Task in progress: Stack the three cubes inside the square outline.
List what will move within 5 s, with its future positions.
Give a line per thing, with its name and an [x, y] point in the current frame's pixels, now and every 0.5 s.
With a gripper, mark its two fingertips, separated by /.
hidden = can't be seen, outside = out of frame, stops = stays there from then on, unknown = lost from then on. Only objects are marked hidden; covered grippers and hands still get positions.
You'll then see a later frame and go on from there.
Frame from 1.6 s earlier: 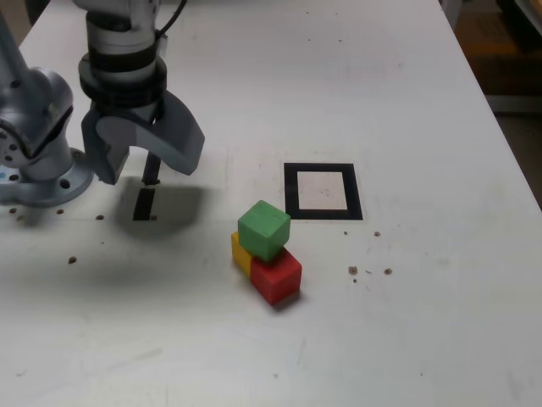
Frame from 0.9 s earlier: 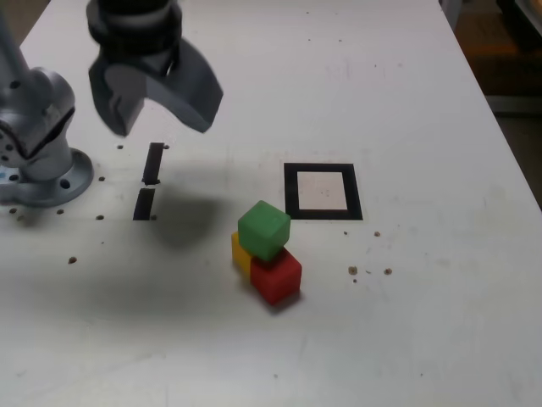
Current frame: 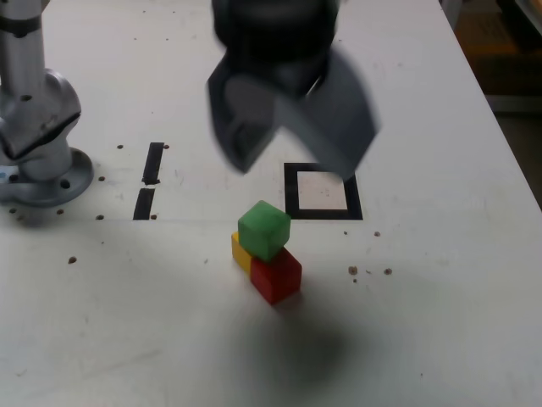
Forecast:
green cube: [264, 230] [264, 230] [272, 221] [292, 198] [372, 210] [405, 229] [401, 242] [401, 252] stops
gripper: [350, 195]/[257, 156] [302, 251]/[228, 208] [276, 248]/[248, 232] [282, 209]/[273, 204] [361, 233]/[353, 228] [393, 234]/[385, 229] [436, 280]/[376, 243] [462, 258]/[369, 218] [349, 256]/[247, 238] [321, 241]/[247, 265] [305, 256]/[247, 287]

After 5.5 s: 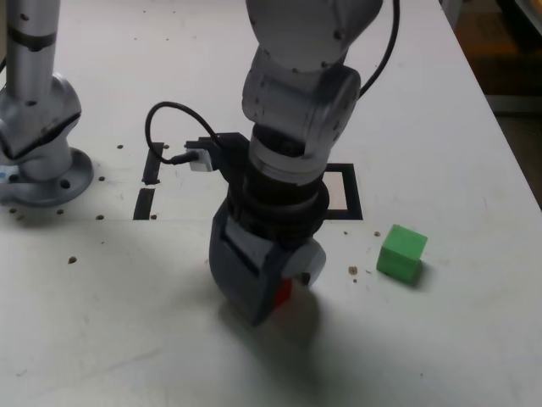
red cube: [270, 282] [281, 236] [294, 181] [306, 151] [319, 177] [321, 178] stops
yellow cube: hidden [241, 244] [241, 244] [241, 244] [241, 244] [241, 244] [241, 244] [241, 244] [241, 244] [241, 244] [234, 228]
gripper: [278, 286]/[253, 301] [276, 262]/[261, 271] [291, 155]/[274, 160] [309, 159]/[292, 158] [324, 187]/[308, 186] [338, 189]/[307, 187] [372, 181]/[299, 175] [293, 162]/[211, 165] [265, 218]/[192, 232] [257, 248]/[206, 259] [223, 254]/[207, 258]

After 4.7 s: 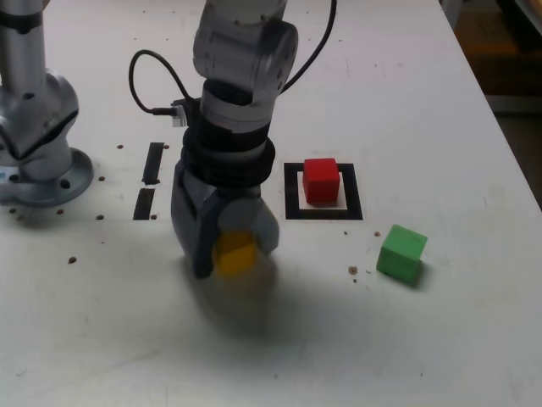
yellow cube: [234, 249] [235, 215] [305, 141] [321, 140] [322, 153] [322, 158] [327, 159] [332, 159] stops
gripper: [241, 255]/[206, 262] [230, 221]/[215, 224] [310, 128]/[294, 127] [316, 148]/[301, 146] [323, 163]/[305, 161] [345, 171]/[302, 164] [362, 164]/[289, 154] [388, 130]/[304, 125] [494, 207]/[397, 176] [433, 277]/[371, 243] [405, 262]/[388, 253]

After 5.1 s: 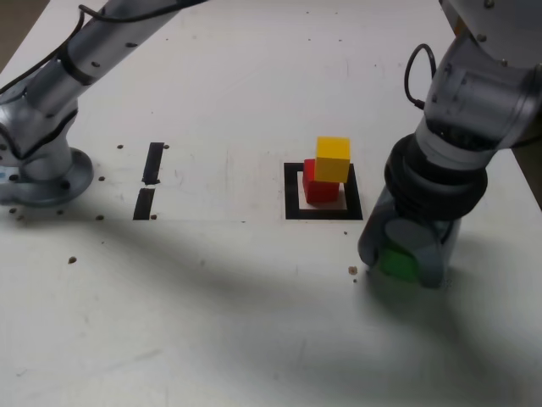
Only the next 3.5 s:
green cube: [402, 254] [407, 143] [340, 112] [327, 120] [328, 132] stops
gripper: [403, 262]/[387, 254] [421, 163]/[405, 159] [322, 119]/[307, 117] [323, 124]/[308, 122] [354, 145]/[311, 139] [384, 141]/[305, 130] [295, 80]/[208, 71] [228, 127]/[148, 121]

